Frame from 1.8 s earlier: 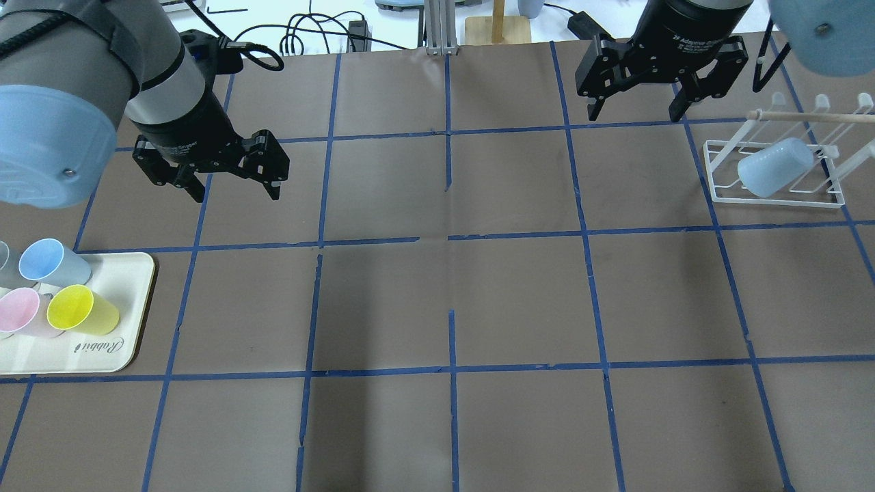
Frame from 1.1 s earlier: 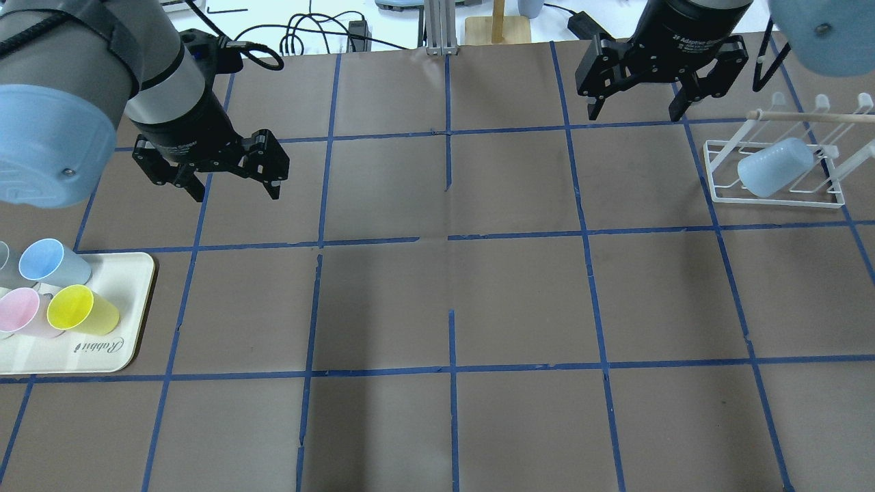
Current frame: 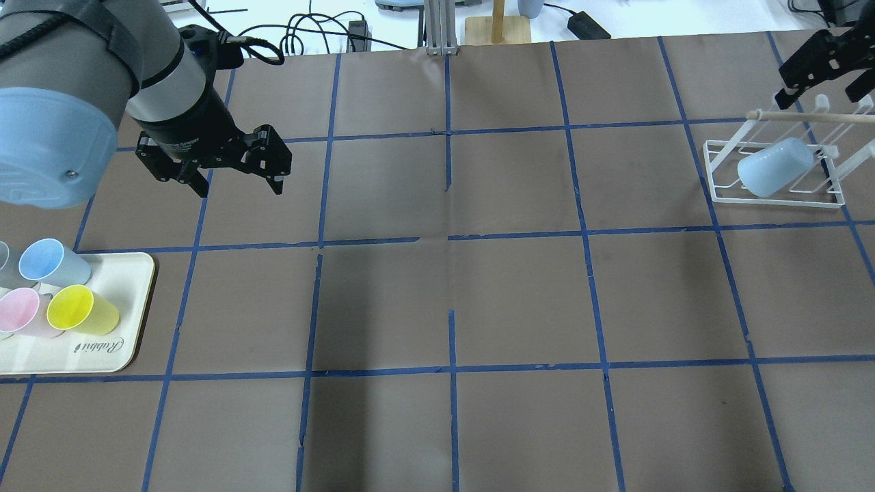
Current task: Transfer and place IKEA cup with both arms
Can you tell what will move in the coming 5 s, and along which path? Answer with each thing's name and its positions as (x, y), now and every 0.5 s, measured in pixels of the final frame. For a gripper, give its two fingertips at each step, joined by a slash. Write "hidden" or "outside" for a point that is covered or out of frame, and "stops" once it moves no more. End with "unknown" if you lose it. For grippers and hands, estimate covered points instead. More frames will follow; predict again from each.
light blue cup: (775, 167) (775, 167) (775, 167) (775, 167) (775, 167) (775, 167) (778, 163) (777, 163) (779, 160) (804, 148) (822, 138)
robot's right gripper: (783, 103)/(848, 97) (795, 141)/(842, 124) (782, 158)/(822, 140) (778, 159)/(817, 141) (777, 156)/(815, 139) (766, 161)/(802, 143) (762, 165)/(796, 148) (764, 164)/(791, 150) (769, 160)/(795, 147) (786, 148)/(815, 134) (820, 139)/(853, 121)

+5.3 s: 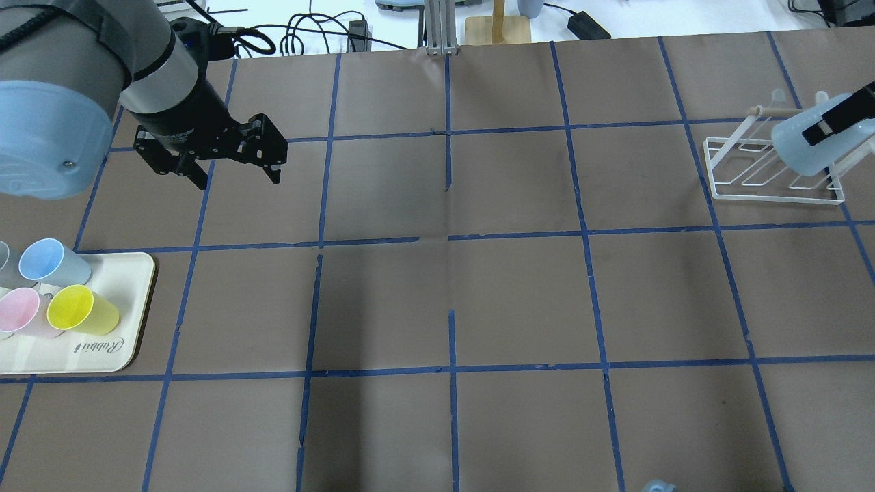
light blue cup: (820, 135) (731, 116) (630, 87) (529, 58) (479, 41) (468, 44) (466, 45) (466, 45) (468, 46) (464, 48) (460, 48)
robot's left gripper: (210, 183)/(276, 177) (260, 169)/(316, 147) (310, 138)/(351, 93) (352, 78)/outside (408, 68)/outside (438, 76)/outside (445, 65)/outside (454, 70)/outside (457, 57)/outside (469, 17)/outside (469, 4)/outside
robot's right gripper: (808, 136)/(840, 121) (723, 110)/(739, 113) (619, 62)/(626, 79) (518, 37)/(526, 59) (473, 25)/(483, 48) (464, 19)/(474, 42) (463, 19)/(474, 42) (464, 19)/(474, 41) (465, 20)/(476, 42) (463, 22)/(475, 44) (470, 16)/(484, 44)

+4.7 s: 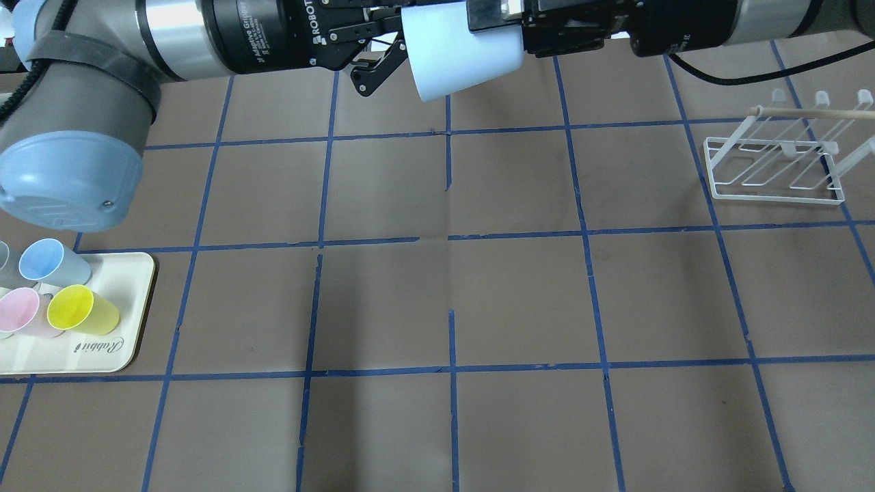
light blue cup: (462, 48) (458, 48) (412, 79) (353, 118) (269, 168) (180, 203) (112, 229) (95, 241) (89, 253) (91, 264) (98, 270)
robot's left gripper: (469, 4)/outside (467, 5)/outside (427, 37)/(427, 32) (374, 94)/(375, 91) (306, 155)/(308, 153) (208, 197)/(211, 197) (135, 228)/(137, 228) (117, 239)/(119, 240) (110, 251)/(112, 251) (109, 261)/(111, 261) (100, 260)/(123, 263)
robot's right gripper: (464, 19)/(476, 42) (472, 28)/(488, 53) (510, 128)/(536, 137) (599, 194)/(645, 186) (637, 167)/(706, 168) (599, 131)/(668, 136) (597, 122)/(667, 126) stops

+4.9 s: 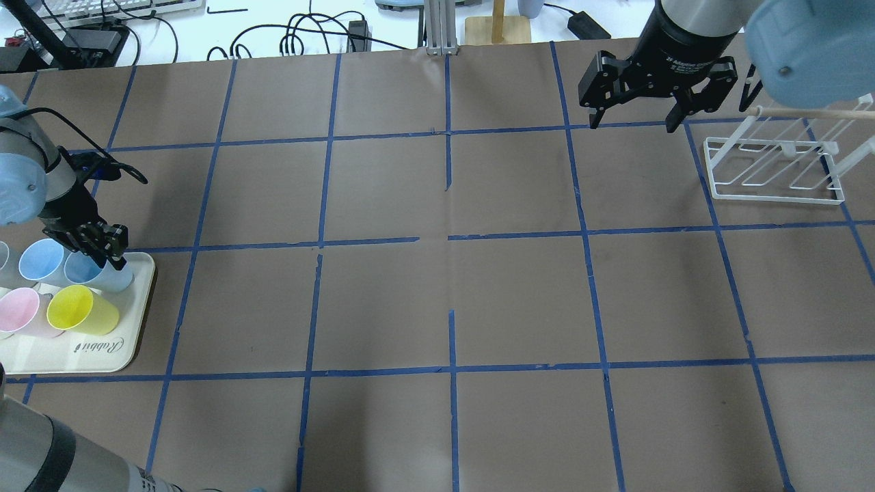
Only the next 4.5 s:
robot's left gripper: (107, 263)/(119, 264) (79, 249)/(124, 254) (69, 207)/(122, 212) (132, 173)/(197, 174) (194, 201)/(261, 207) stops

